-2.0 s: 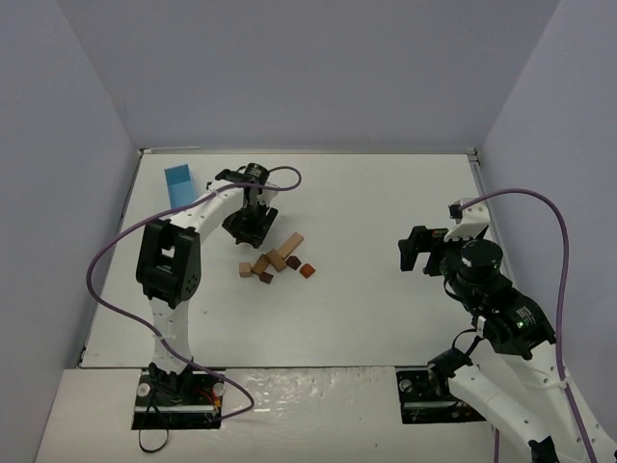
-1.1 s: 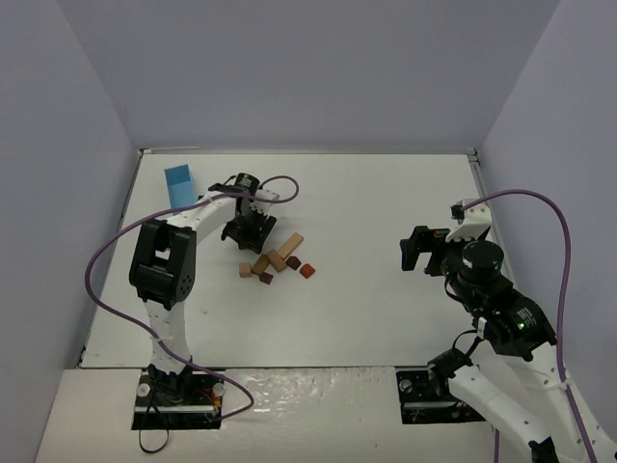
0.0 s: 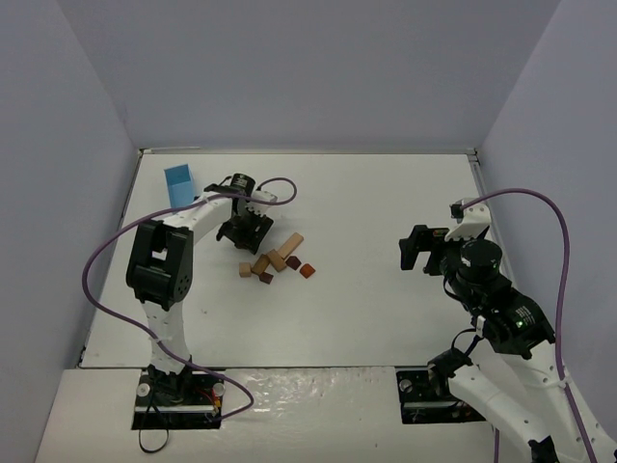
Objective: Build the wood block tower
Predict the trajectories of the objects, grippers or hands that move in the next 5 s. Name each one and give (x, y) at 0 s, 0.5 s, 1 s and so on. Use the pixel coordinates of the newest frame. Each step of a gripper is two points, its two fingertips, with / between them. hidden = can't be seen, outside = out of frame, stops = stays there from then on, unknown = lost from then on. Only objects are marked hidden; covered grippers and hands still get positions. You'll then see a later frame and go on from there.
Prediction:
left gripper: (219, 239)/(257, 248) (217, 230)/(259, 234) (218, 233)/(257, 228) (224, 240)/(262, 241) (227, 243)/(264, 245) (231, 244)/(261, 245) (233, 244)/(259, 245) (233, 243)/(259, 246) (230, 242)/(261, 247) (234, 240)/(273, 228) (250, 259)/(289, 250)
right gripper: (407, 268)/(429, 273) (404, 271)/(427, 275) (398, 267)/(421, 271) (394, 268)/(416, 270) (390, 266)/(412, 269) (389, 265)/(411, 267) (391, 263)/(412, 266) (391, 263)/(412, 265) (391, 262)/(413, 265) (392, 259)/(413, 262) (394, 264)/(416, 267)

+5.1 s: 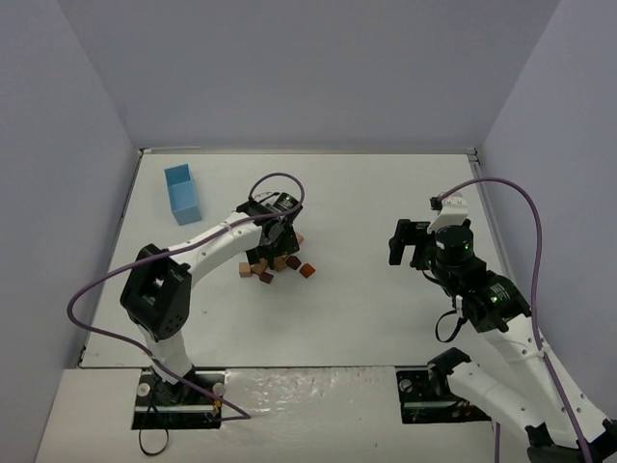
medium brown rectangular block: (277, 260) (277, 260) (277, 260) (279, 258) (278, 258) hidden hidden (281, 259) hidden hidden (297, 287)
left gripper: (253, 262)/(291, 254) (265, 268)/(297, 257) (269, 265)/(296, 256) (272, 259)/(290, 253) (272, 260)/(288, 254) (278, 279)/(294, 275) (275, 278)/(297, 270) (268, 269)/(298, 253) (273, 267)/(294, 258) (283, 285)/(302, 282) (278, 292)/(312, 291)
right gripper: (394, 264)/(416, 268) (396, 272)/(419, 275) (392, 278)/(415, 281) (389, 281)/(412, 283) stops

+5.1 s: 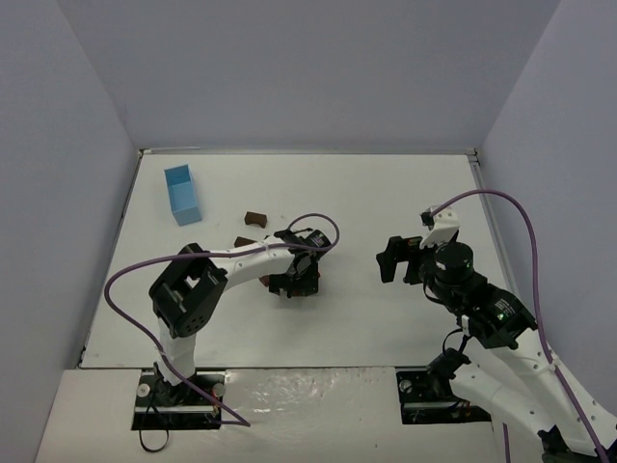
medium brown rectangular block: (297, 287) (297, 287) (297, 287) (297, 287) (295, 285) (278, 260) (243, 206) (248, 210) (251, 213) stops
left gripper: (277, 292)/(313, 292) (279, 285)/(314, 285) (282, 282)/(314, 281) (286, 282)/(310, 281) (288, 281)/(303, 281) (270, 256)/(287, 257) (235, 201)/(252, 203) (240, 204)/(257, 207) (243, 206)/(259, 209) stops
right gripper: (387, 282)/(410, 283) (388, 281)/(411, 283) (389, 281)/(412, 283) (389, 280)/(413, 283) (389, 280)/(413, 283) (387, 278)/(410, 280) (380, 274)/(402, 273) stops

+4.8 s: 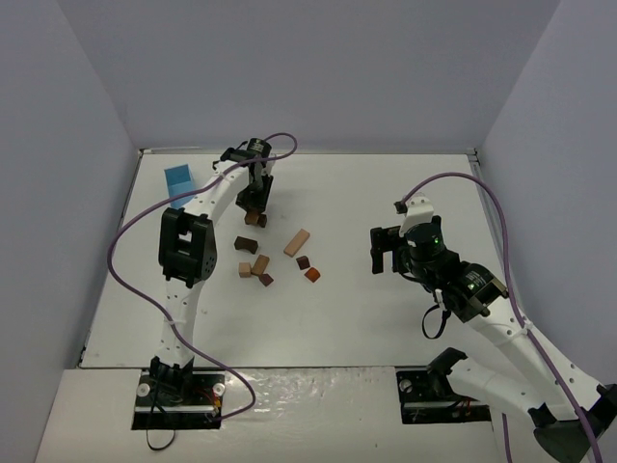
medium brown rectangular block: (260, 264) (260, 264) (260, 264) (260, 264) (260, 264) (260, 264) (260, 264) (260, 264) (260, 264) (260, 264) (248, 249)
left gripper: (245, 208)/(261, 211) (245, 209)/(262, 212) (245, 209)/(263, 213) (243, 210)/(266, 215) (240, 210)/(268, 214) (241, 248)/(270, 252) (245, 263)/(272, 264) (249, 262)/(272, 265) (249, 261)/(270, 264) (251, 262)/(270, 267) (240, 246)/(257, 250)

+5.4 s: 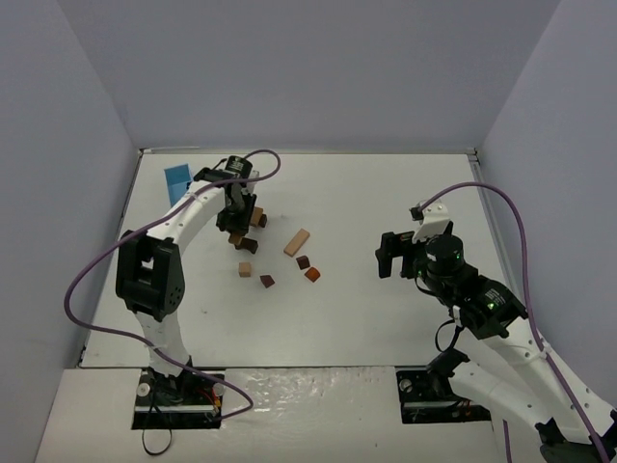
left gripper: (228, 231)/(246, 233) (231, 234)/(249, 238) (233, 234)/(250, 238) (234, 234)/(252, 238) (230, 234)/(255, 238) (227, 228)/(259, 229) (232, 215)/(267, 217) (236, 213)/(271, 218) (238, 215)/(269, 221) stops

